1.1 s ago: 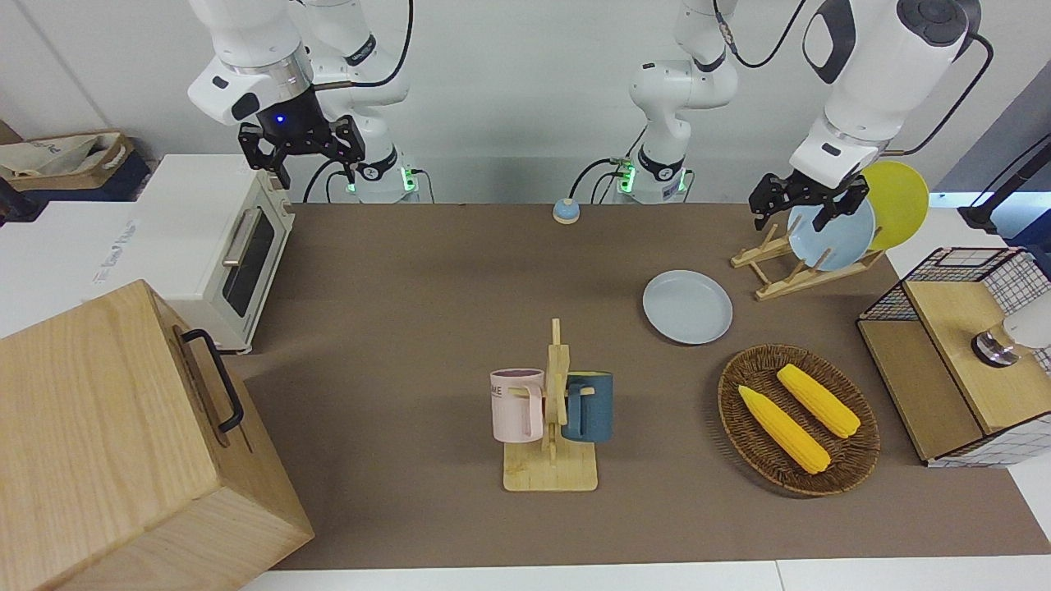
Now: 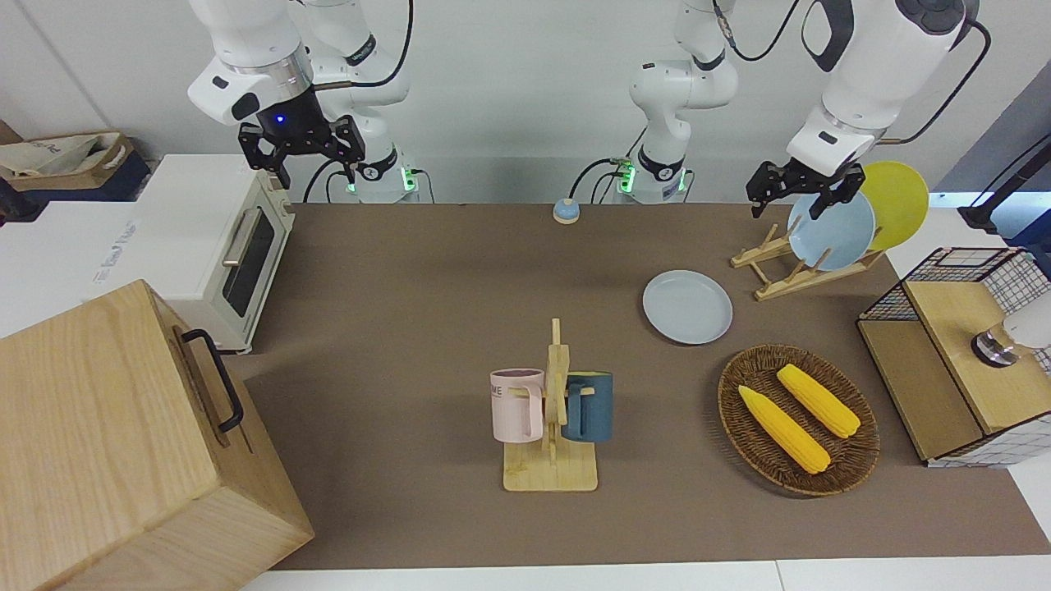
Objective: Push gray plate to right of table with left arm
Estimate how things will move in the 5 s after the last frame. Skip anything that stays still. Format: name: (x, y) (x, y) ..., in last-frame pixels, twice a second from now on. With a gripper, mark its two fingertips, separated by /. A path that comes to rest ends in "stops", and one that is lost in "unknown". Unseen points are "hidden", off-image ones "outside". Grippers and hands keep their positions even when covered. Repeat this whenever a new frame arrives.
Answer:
gray plate: (686, 307) (686, 307) (686, 307) (686, 307) (686, 307) (686, 307) (686, 307) (686, 307) (686, 306) (686, 305) (650, 305)
right gripper: (755, 218)/(813, 220) (745, 218)/(798, 219) (732, 234)/(781, 236) (722, 255)/(768, 257) (714, 280)/(755, 281) (711, 290)/(751, 290) (709, 294)/(748, 294) (708, 297)/(746, 297) (719, 301)/(730, 300) (721, 302)/(728, 300) (685, 304)/(691, 302)

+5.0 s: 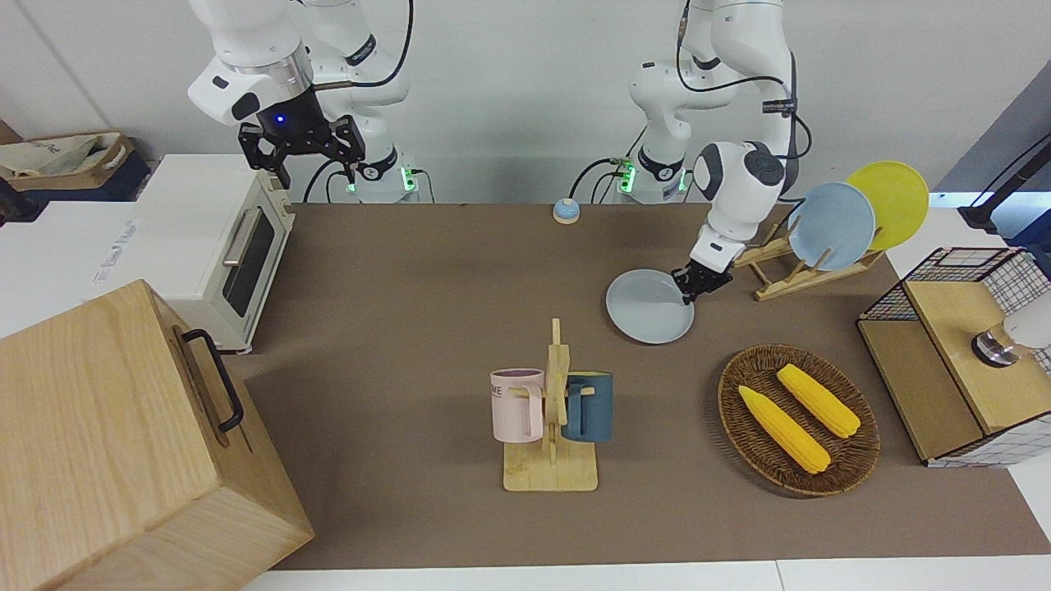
gray plate: (650, 305) (603, 307) (576, 306) (510, 307) (469, 311) (457, 312) (440, 312) stops
right gripper: (685, 304)/(691, 302) (637, 304)/(644, 302) (612, 301)/(619, 299) (548, 302)/(553, 300) (507, 306)/(512, 304) (495, 307)/(501, 305) (479, 307)/(485, 306) (477, 307)/(492, 307) (512, 299)/(555, 299) (597, 281)/(644, 283) (687, 263)/(738, 267)

